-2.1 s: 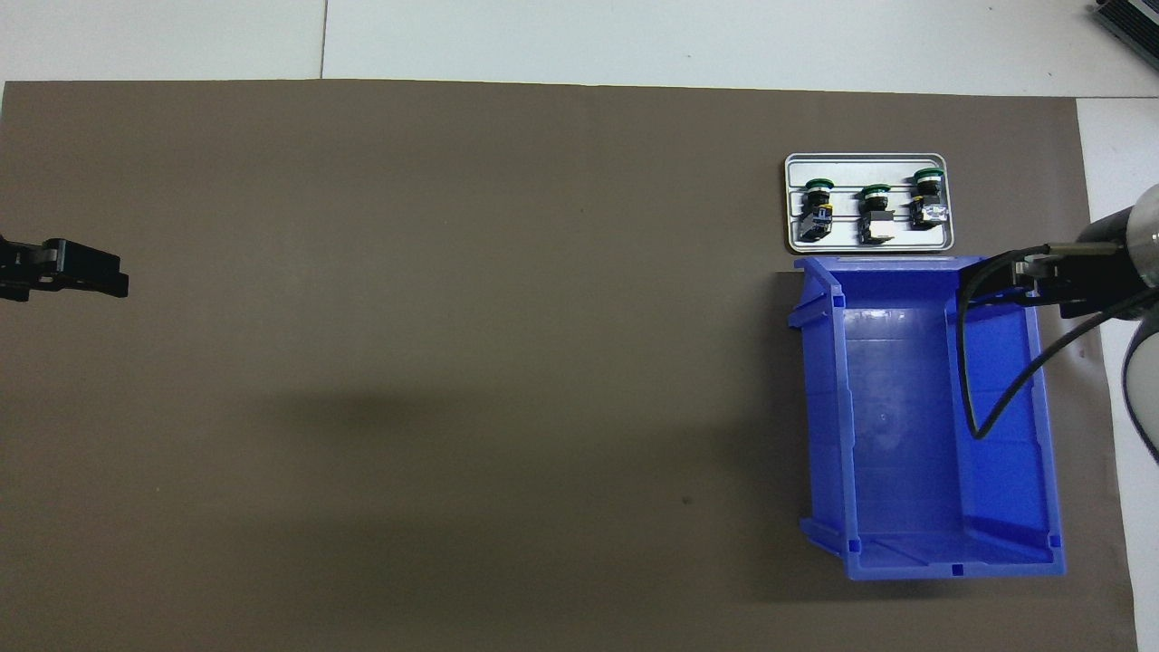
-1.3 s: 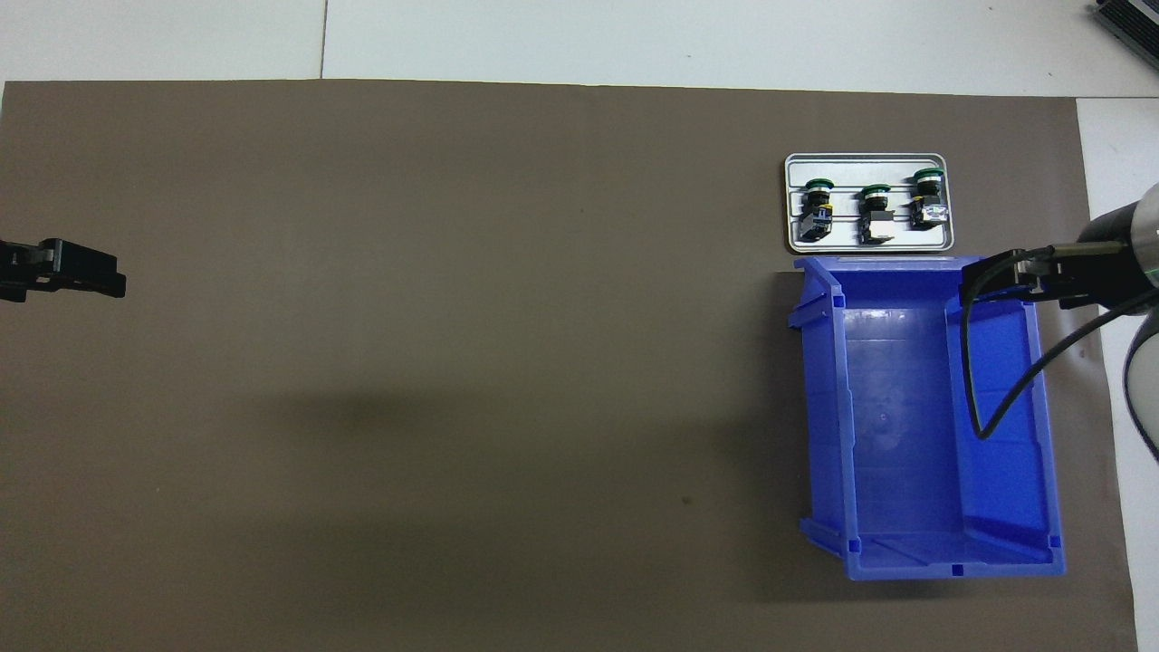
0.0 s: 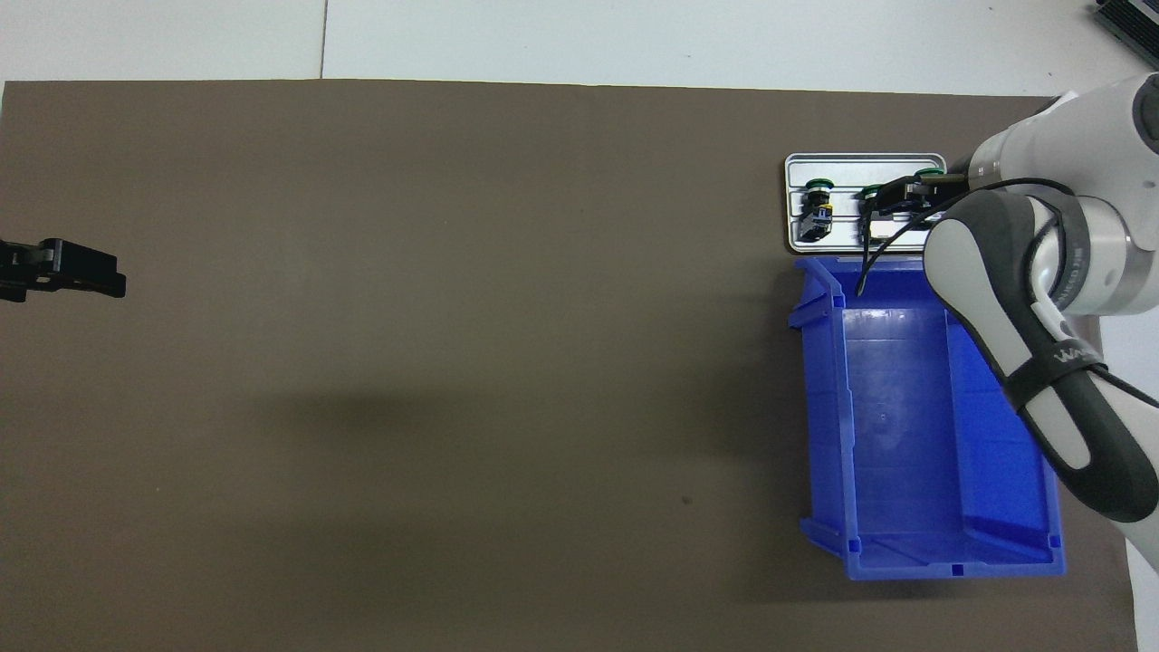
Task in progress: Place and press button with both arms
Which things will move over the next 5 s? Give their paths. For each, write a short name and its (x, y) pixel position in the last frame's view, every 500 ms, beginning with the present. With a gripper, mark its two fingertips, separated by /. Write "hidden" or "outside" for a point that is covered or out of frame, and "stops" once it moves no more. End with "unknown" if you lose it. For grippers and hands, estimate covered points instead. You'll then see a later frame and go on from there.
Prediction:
green push button: (876, 214) (876, 214) (876, 214) (876, 214) (884, 208) (837, 208) (727, 222) hidden hidden hidden hidden
robot's right gripper: (949, 212)/(883, 209) (935, 214)/(876, 209) (908, 215)/(853, 213) (889, 218)/(861, 217) (895, 198)/(868, 194) (847, 204)/(821, 190) (744, 223)/(725, 197) (613, 260)/(603, 229) (509, 317)/(505, 287) (488, 340)/(487, 311) (502, 355)/(501, 325)

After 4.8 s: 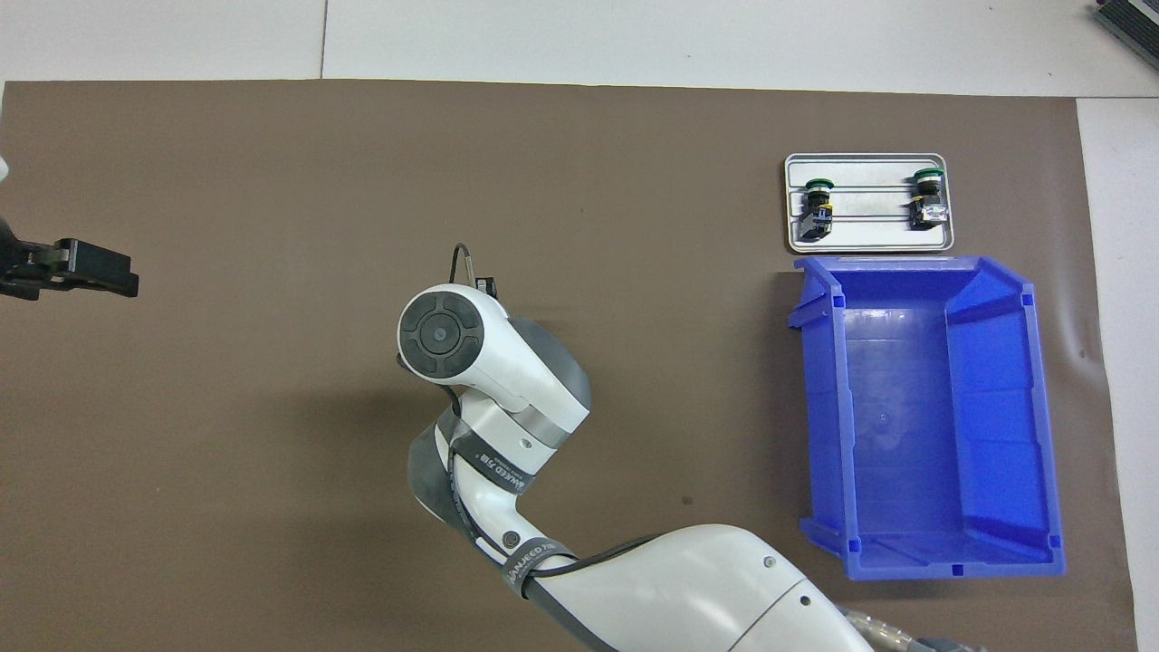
robot's left gripper: (126, 284)/(32, 288) (142, 284)/(48, 286) (163, 285)/(70, 283) (248, 287)/(163, 262) (401, 328)/(351, 270) (455, 370)/(430, 301) (491, 376)/(473, 312) (516, 380)/(501, 318) (526, 376)/(508, 316) (534, 375)/(517, 315) (534, 369)/(520, 321)
robot's right gripper: (494, 348)/(493, 320) (503, 362)/(503, 308) (564, 302)/(566, 231) (665, 280)/(653, 204) (794, 271)/(752, 197) (952, 290)/(870, 251) (1039, 300)/(948, 292) (1029, 311)/(939, 304) (1058, 311)/(963, 304) stops

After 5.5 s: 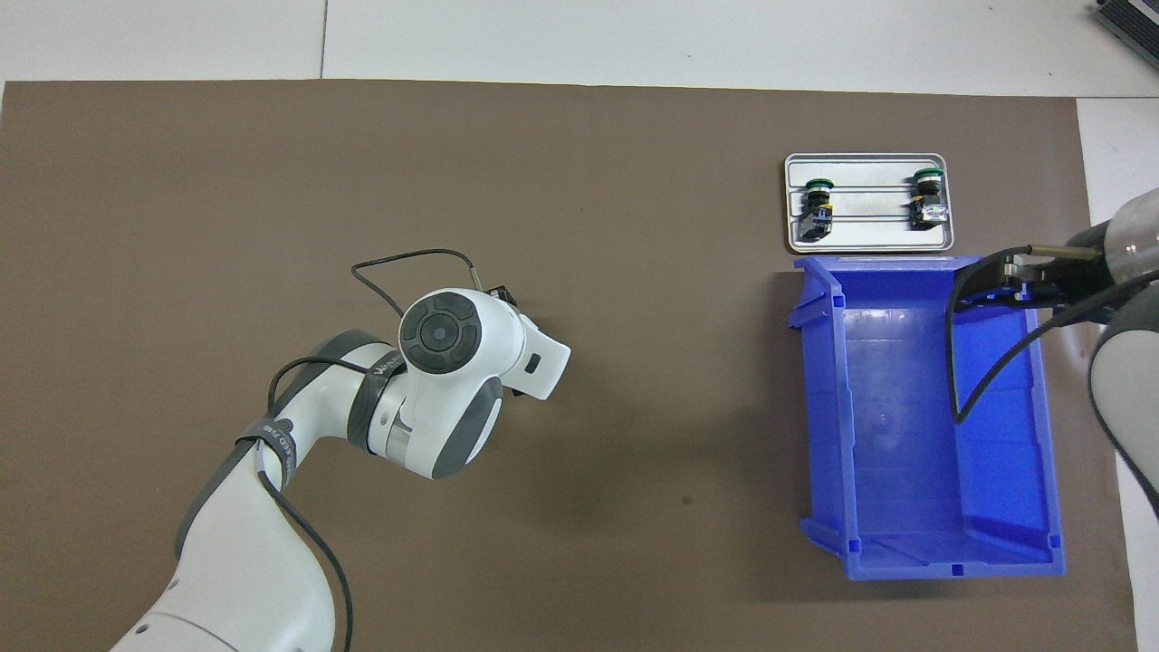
green push button: hidden hidden (487, 301) (445, 305) (370, 313) (373, 339) (397, 370) (426, 387) (438, 410) (432, 420) (431, 419)
robot's left gripper: (531, 354)/(522, 325) (527, 346)/(520, 325) (511, 313)/(501, 293) (464, 316)/(456, 295) (384, 326)/(380, 305) (384, 350)/(380, 328) (412, 377)/(407, 355) (441, 393)/(435, 371) (456, 415)/(451, 392) (446, 436)/(442, 412) (444, 420)/(440, 396)

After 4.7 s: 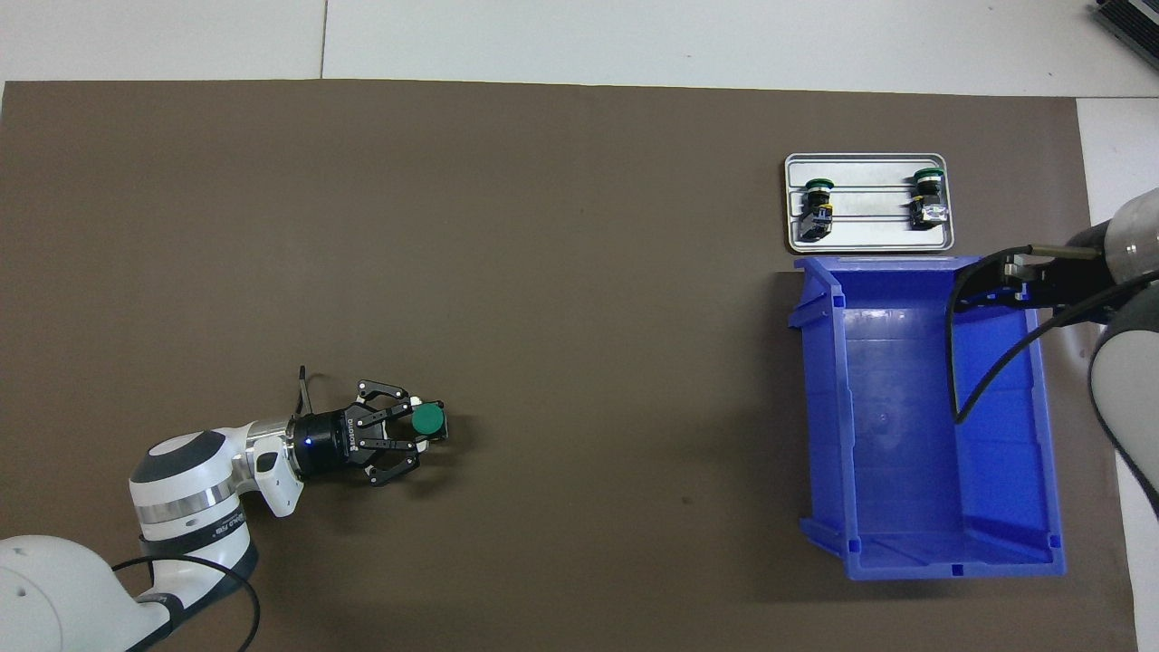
green push button: (429, 420) (432, 418) (433, 424) (433, 433) (433, 436) stops
robot's left gripper: (444, 427)/(441, 403) (444, 420)/(440, 396) (445, 429)/(439, 394) (450, 443)/(443, 397) (451, 461)/(446, 412) (428, 466)/(424, 417) (391, 448)/(385, 401) (326, 401)/(325, 354) (243, 361)/(252, 315) (186, 374)/(185, 330) (251, 403)/(216, 375)

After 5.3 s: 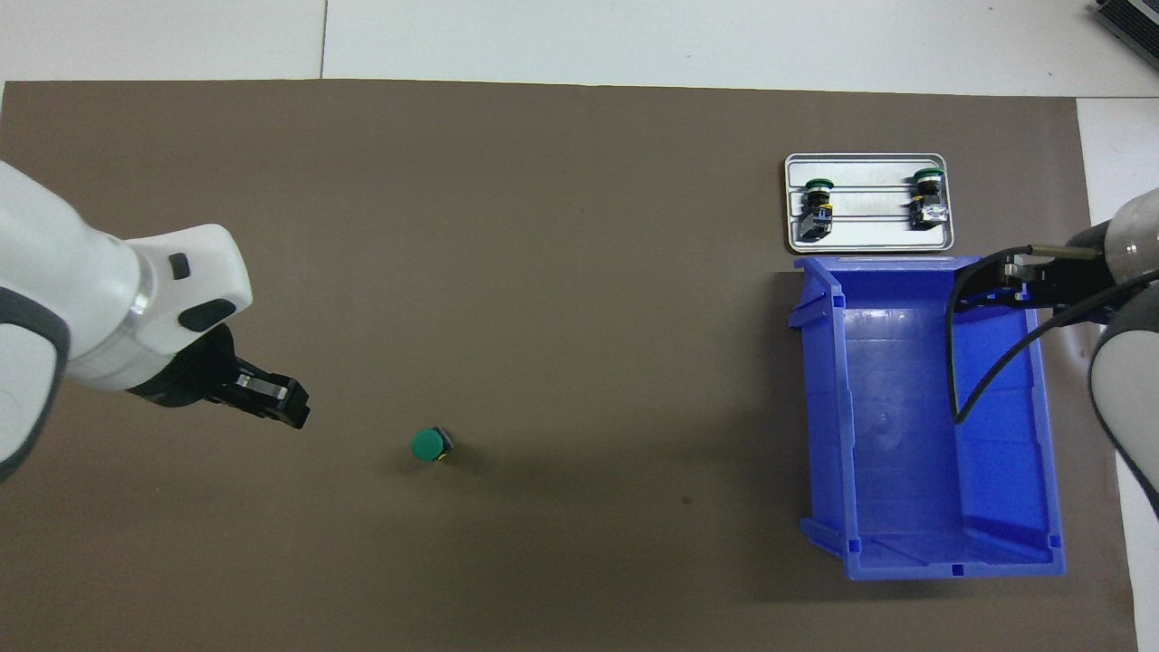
robot's left gripper: (303, 416)/(264, 405) (363, 392)/(362, 392) (401, 424)/(400, 424) (421, 433)/(420, 433) (425, 430)/(424, 430) (425, 431)/(425, 431) (426, 426)/(425, 426) (343, 363)/(343, 363) (162, 359)/(161, 359) (86, 351)/(85, 351) (69, 320)/(68, 320)
robot's right gripper: (1054, 315)/(959, 303) (1054, 315)/(959, 303) (1054, 315)/(959, 303) (1054, 315)/(959, 303) (1054, 315)/(959, 303) (1054, 315)/(959, 303) (1051, 315)/(956, 303) (1036, 311)/(941, 301) (932, 310)/(839, 301) (784, 332)/(697, 316) (632, 374)/(554, 352)

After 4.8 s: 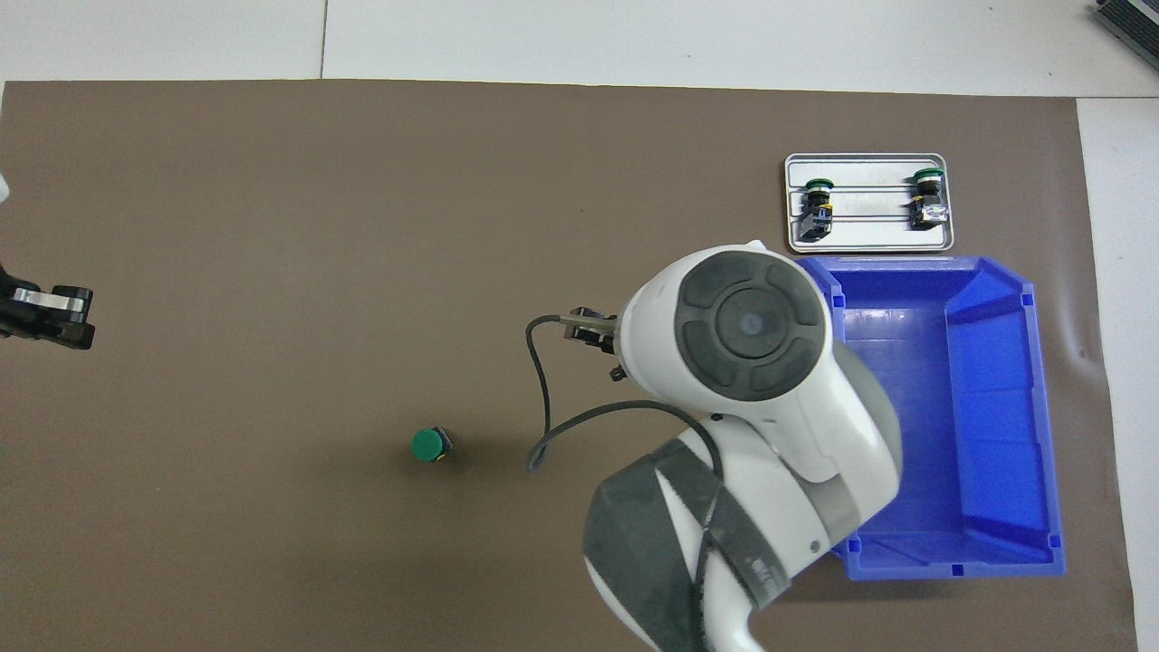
robot's left gripper: (79, 337)/(78, 337) (70, 291)/(69, 291) (46, 296)/(45, 296) (80, 288)/(72, 287) (102, 246)/(17, 243) (114, 238)/(16, 240) (118, 240)/(17, 243) (141, 242)/(40, 247) (135, 270)/(35, 277) stops
robot's right gripper: (680, 355)/(599, 335) (575, 400)/(501, 377) (517, 424)/(450, 400) (473, 446)/(416, 420) (468, 453)/(412, 428) (469, 452)/(416, 429) (462, 457)/(410, 436) (451, 450)/(416, 436) (449, 441)/(419, 429) (503, 389)/(469, 376) (669, 327)/(630, 322)

